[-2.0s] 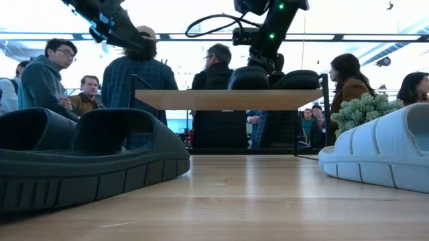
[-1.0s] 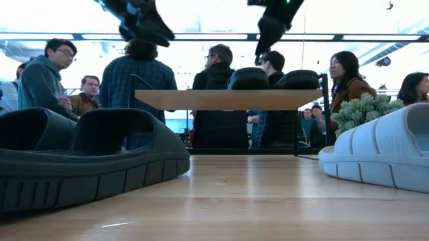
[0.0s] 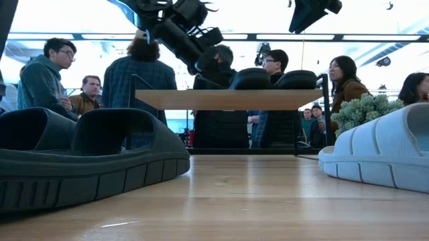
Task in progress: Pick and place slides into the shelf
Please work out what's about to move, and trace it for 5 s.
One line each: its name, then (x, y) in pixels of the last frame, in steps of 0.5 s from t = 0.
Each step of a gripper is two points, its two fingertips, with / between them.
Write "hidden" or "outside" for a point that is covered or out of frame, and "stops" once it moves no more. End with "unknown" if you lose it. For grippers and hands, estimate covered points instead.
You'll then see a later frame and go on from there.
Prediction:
dark gray slide sandal: (30, 139) (30, 139) (30, 139) (30, 139) (30, 139) (30, 138) (32, 130) (92, 93) (168, 49) (169, 80) (168, 81)
robot's left gripper: (228, 86)/(228, 86) (214, 94)/(214, 94) (136, 33)/(136, 33) (40, 41)/(16, 36) (13, 83)/outside (53, 123)/(37, 141) (50, 136)/(49, 137) (109, 14)/(109, 14) (171, 51)/(171, 51) (176, 81)/(176, 81) (174, 87)/(175, 89)
robot's right gripper: (290, 33)/(295, 35) (294, 36)/(298, 37) (297, 37)/(299, 39) (294, 35)/(296, 36) (294, 27)/(295, 29) (293, 25)/(295, 27) (294, 25)/(295, 27) (293, 25)/(295, 27) (294, 27)/(299, 29) (297, 29)/(303, 31) (296, 29)/(303, 31)

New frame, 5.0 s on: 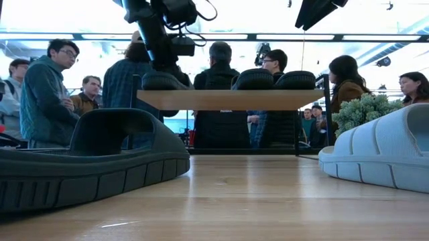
dark gray slide sandal: (168, 81) (166, 81) (166, 81) (166, 81) (166, 81) (166, 81) (166, 81) (166, 81) (166, 81) (169, 81) (178, 82)
dark gray slide sandal: (91, 163) (91, 163) (91, 163) (91, 163) (91, 163) (91, 163) (93, 163) (126, 101) (174, 26) (198, 56) (210, 67)
robot's left gripper: (174, 87)/(175, 89) (171, 84)/(173, 89) (172, 75)/(174, 79) (169, 63)/(172, 69) (123, 22)/(106, 18) (113, 48)/(80, 48) (142, 103)/(128, 122) (152, 125)/(149, 131) (188, 13)/(188, 13) (203, 53)/(203, 53) (213, 59)/(213, 59)
robot's right gripper: (296, 29)/(303, 31) (296, 29)/(303, 31) (296, 29)/(303, 31) (297, 29)/(303, 31) (299, 29)/(303, 32) (298, 32)/(301, 34) (303, 34)/(305, 36) (306, 36)/(307, 37) (307, 27)/(310, 29) stops

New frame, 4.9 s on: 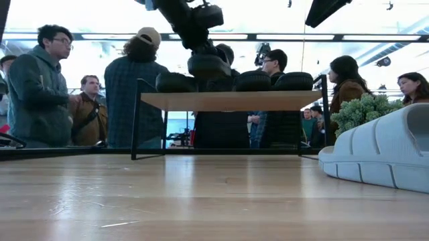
dark gray slide sandal: (178, 82) (178, 83) (178, 83) (169, 83) stops
dark gray slide sandal: (209, 68) (211, 64) (210, 70) (204, 72) (211, 68) (213, 72) (212, 76) stops
robot's left gripper: (212, 61)/(212, 61) (214, 57)/(214, 57) (211, 71)/(211, 71) (206, 76)/(206, 76) (211, 69)/(211, 69) (213, 78)/(213, 78) (209, 77)/(209, 78) (208, 78)/(210, 81) (209, 71)/(214, 78) (209, 70)/(214, 77) (211, 74)/(216, 80)

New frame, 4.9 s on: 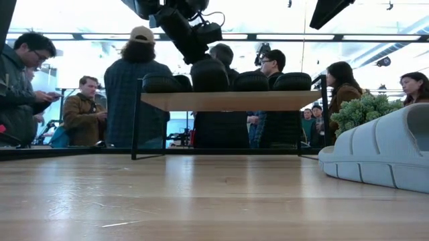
robot's left gripper: (210, 73)/(215, 79) (208, 79)/(211, 86) (209, 79)/(212, 86) (209, 68)/(211, 75) (189, 39)/(189, 43) (131, 43)/(120, 43) (199, 47)/(199, 44) (215, 71)/(215, 71) (210, 78)/(210, 78) (176, 56)/(176, 56) (67, 46)/(57, 40)
robot's right gripper: (311, 29)/(315, 30) (311, 29)/(315, 30) (310, 29)/(315, 31) (311, 29)/(316, 31) (317, 28)/(319, 32) outside outside outside outside outside outside

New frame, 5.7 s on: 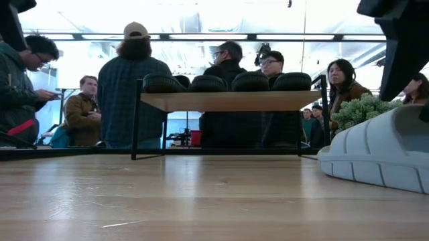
light gray slide sandal: (382, 153) (382, 153) (373, 145) (333, 105) (245, 120) (208, 142) (205, 149) stops
robot's left gripper: (17, 46)/outside (20, 46)/outside (19, 57)/outside (20, 59)/(2, 56) (11, 61)/(0, 61) (7, 60)/outside (9, 61)/outside (14, 60)/(4, 60) (18, 58)/(8, 59) (17, 58)/(6, 59) (13, 60)/(2, 60)
robot's right gripper: outside/(390, 99) outside/(401, 104) (395, 151)/(372, 132) (294, 114)/(293, 113) (225, 128)/(225, 128) (221, 136)/(222, 134) (220, 140)/(226, 130) (244, 126)/(246, 117) outside outside outside

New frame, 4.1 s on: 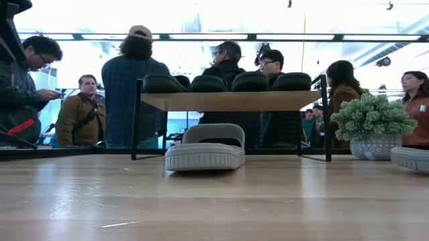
light gray slide sandal: (416, 159) (415, 160) (414, 161) (384, 148) (346, 131) (312, 131) (305, 135) (293, 132) (289, 148) stops
robot's left gripper: (18, 58)/(8, 58) (15, 59)/(4, 59) (13, 60)/(2, 60) (15, 61)/(5, 61) (14, 62)/(3, 62) (14, 62)/(3, 62) (14, 62)/(4, 62) (14, 61)/(4, 62) (14, 61)/(3, 62) (9, 58)/outside (3, 95)/(3, 95)
robot's right gripper: outside outside outside outside (314, 123)/(314, 122) (297, 126)/(297, 125) (289, 125)/(293, 112) (289, 113)/(293, 101) (303, 124)/(304, 113) (384, 92)/(398, 96) (390, 142)/(390, 142)

